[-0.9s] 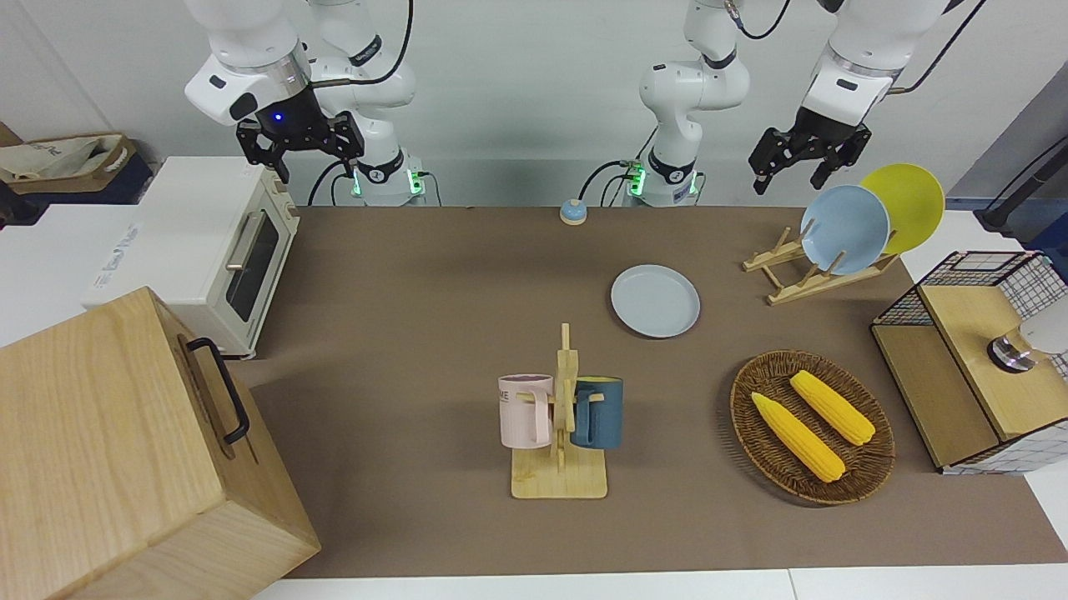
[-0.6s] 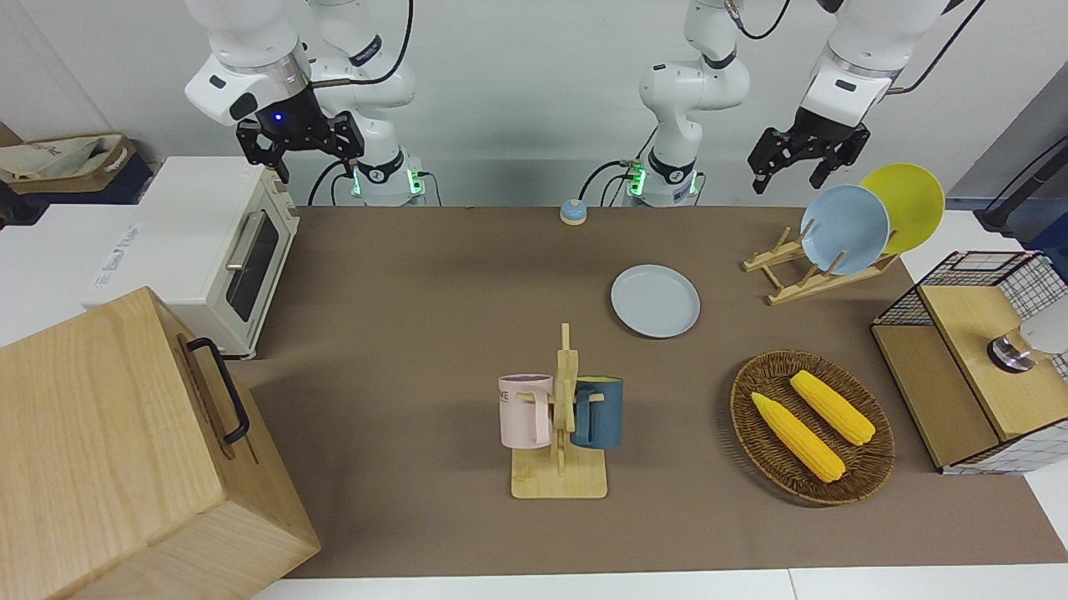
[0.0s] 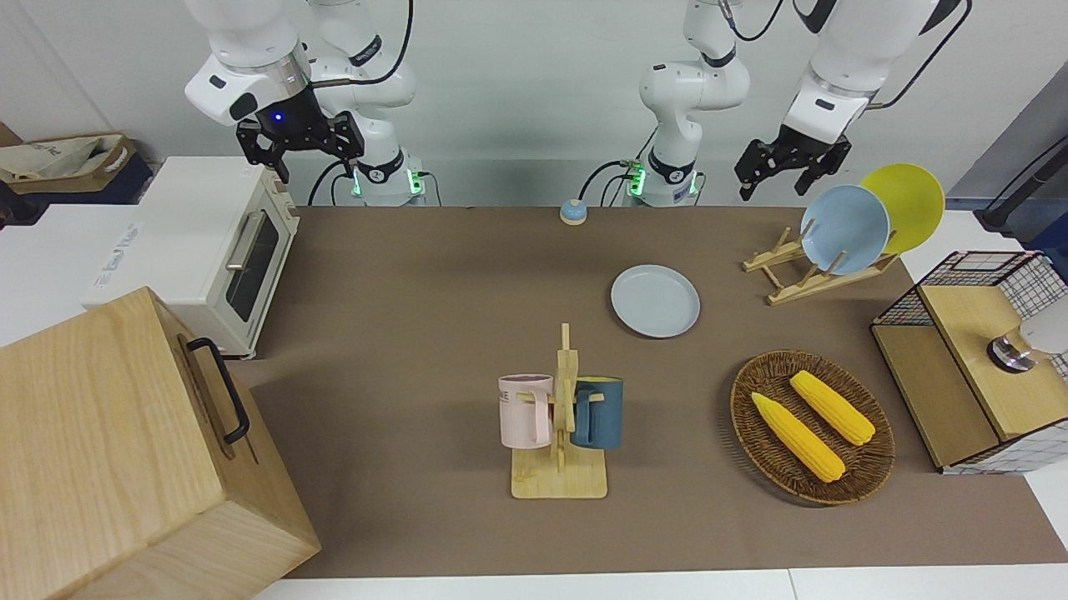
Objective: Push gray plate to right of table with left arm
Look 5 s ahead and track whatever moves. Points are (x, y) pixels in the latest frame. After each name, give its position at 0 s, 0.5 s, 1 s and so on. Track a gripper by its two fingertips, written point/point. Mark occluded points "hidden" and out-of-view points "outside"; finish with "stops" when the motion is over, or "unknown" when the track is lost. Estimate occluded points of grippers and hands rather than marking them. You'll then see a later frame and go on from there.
gray plate: (654, 300) (654, 300) (654, 300) (654, 300) (652, 301) (649, 302) (644, 302) (617, 300) (563, 297) (522, 298) (496, 300)
robot's left gripper: (745, 198)/(795, 192) (704, 229)/(748, 224) (684, 263)/(724, 257) (674, 282)/(712, 277) (671, 297)/(699, 293) (685, 297)/(687, 296) (685, 297)/(686, 296) (656, 293)/(657, 293) (602, 287)/(602, 287) (557, 286)/(557, 286) (532, 288)/(532, 288)

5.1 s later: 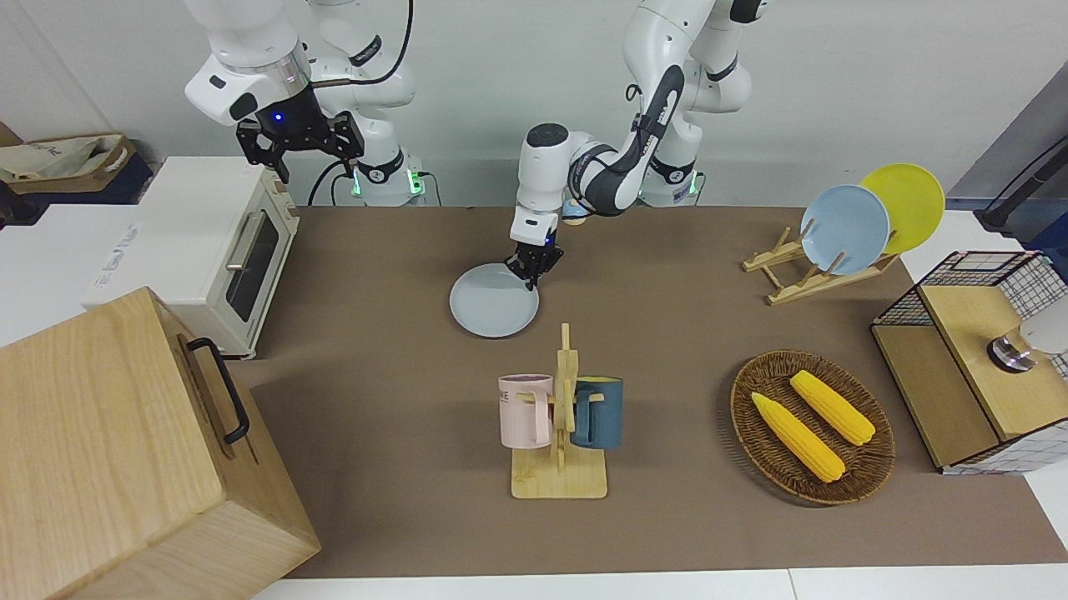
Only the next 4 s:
robot's left gripper: (531, 289)/(532, 288) (523, 294)/(548, 285) (528, 295)/(565, 282) (568, 282)/(610, 271) (653, 257)/(700, 250) (698, 231)/(748, 223) (734, 188)/(785, 178) (753, 186)/(803, 176) (762, 191)/(811, 181)

